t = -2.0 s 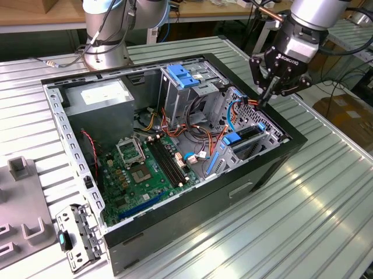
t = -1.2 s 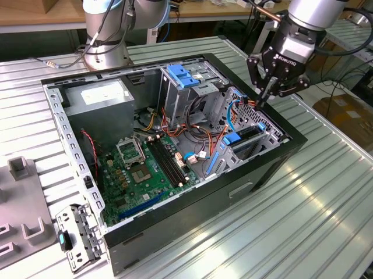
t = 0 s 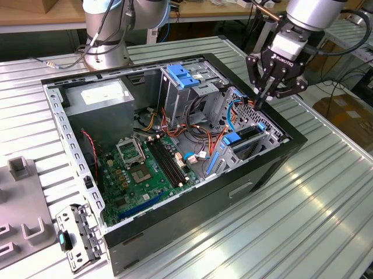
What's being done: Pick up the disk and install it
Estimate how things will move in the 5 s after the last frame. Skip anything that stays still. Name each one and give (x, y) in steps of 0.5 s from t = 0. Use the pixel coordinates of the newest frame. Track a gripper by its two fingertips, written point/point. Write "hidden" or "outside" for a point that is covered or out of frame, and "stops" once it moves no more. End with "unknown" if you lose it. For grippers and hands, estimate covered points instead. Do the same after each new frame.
gripper: (257, 103)/(259, 105) (254, 104)/(257, 106) (254, 105)/(256, 107) (252, 106)/(254, 108) (250, 107)/(253, 109) (250, 108)/(252, 110) (250, 108)/(252, 110) (250, 108)/(252, 110) (251, 109)/(253, 111) (252, 113)/(254, 115) (250, 114)/(252, 116)

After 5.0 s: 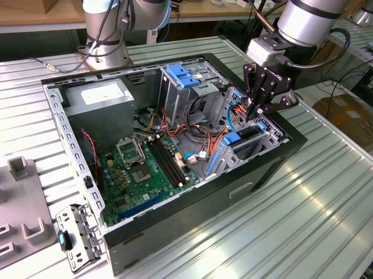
gripper: (250, 114)/(252, 116) (250, 115)/(252, 117) (250, 115)/(252, 117) (250, 116)/(253, 118) (252, 119)/(254, 121) (252, 120)/(254, 122) (251, 122)/(253, 124) (251, 123)/(253, 125) stops

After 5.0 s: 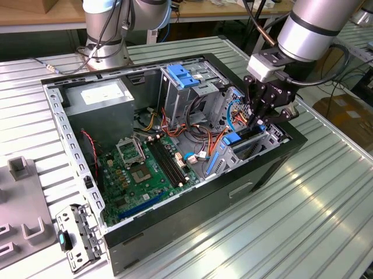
gripper: (250, 125)/(252, 127) (250, 125)/(252, 128) (251, 121)/(255, 126) (253, 123)/(253, 123) (253, 123)/(253, 123) (253, 123)/(253, 123) (252, 124)/(252, 124) (251, 123)/(251, 123) (253, 120)/(253, 120) (255, 115)/(256, 115) (257, 111)/(257, 111)

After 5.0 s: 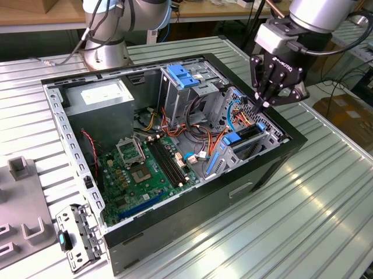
gripper: (257, 111)/(257, 111) (258, 109)/(258, 110) (257, 107)/(258, 107) (250, 100)/(250, 100) (250, 98)/(250, 99) (245, 94)/(246, 94) (243, 95)/(243, 95) (243, 97)/(252, 103) (245, 99)/(254, 105) (243, 101)/(253, 107) (246, 103)/(252, 107)

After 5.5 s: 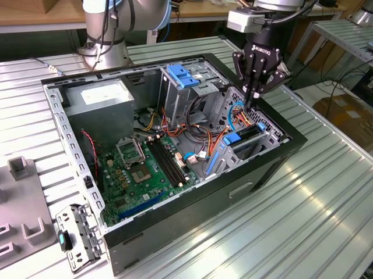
gripper: (248, 105)/(250, 106) (249, 106)/(251, 107) (247, 107)/(250, 108) (247, 108)/(249, 109) (247, 108)/(249, 109) (248, 107)/(250, 109) (247, 108)/(250, 109) (246, 108)/(248, 109) (246, 110)/(248, 112) (246, 112)/(248, 114) (249, 114)/(251, 116)

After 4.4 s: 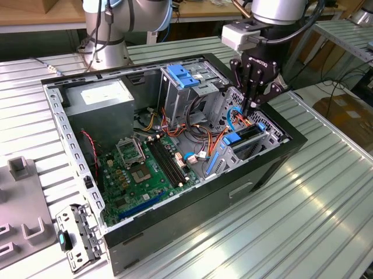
gripper: (246, 112)/(248, 114) (248, 114)/(251, 116) (249, 115)/(251, 116) (248, 115)/(250, 117) (250, 119)/(252, 121) (249, 121)/(251, 123) (248, 123)/(250, 125) (248, 123)/(250, 126) stops

